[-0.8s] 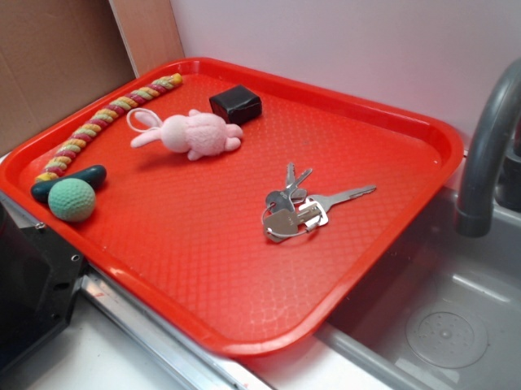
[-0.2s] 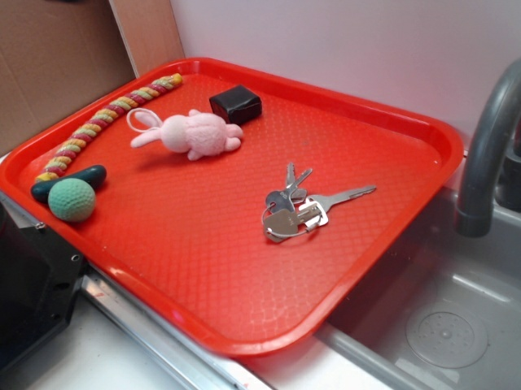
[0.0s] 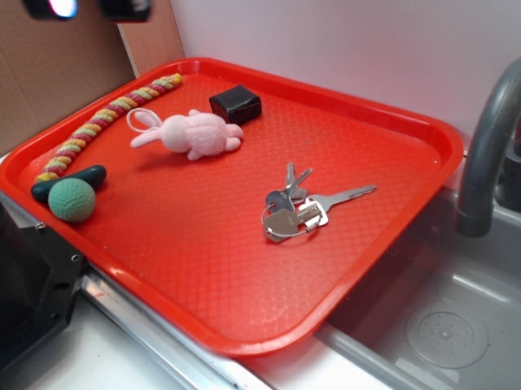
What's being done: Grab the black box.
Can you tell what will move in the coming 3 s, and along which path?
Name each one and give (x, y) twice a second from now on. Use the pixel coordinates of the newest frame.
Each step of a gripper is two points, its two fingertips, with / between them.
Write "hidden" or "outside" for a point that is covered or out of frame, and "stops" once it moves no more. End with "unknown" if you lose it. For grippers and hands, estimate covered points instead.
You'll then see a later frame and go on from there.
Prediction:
black box: (236, 106) (236, 106) (236, 106) (237, 106) (224, 99) (188, 83) (167, 74)
pink plush bunny: (189, 134) (189, 134) (189, 134) (189, 134) (185, 141) (173, 160) (165, 171)
robot's right gripper: (70, 15)/(131, 15) (116, 21)/(181, 12) (134, 35)/(197, 25) (194, 83)/(248, 65) (218, 115)/(268, 104) (205, 123)/(252, 113) (122, 45)/(175, 36)

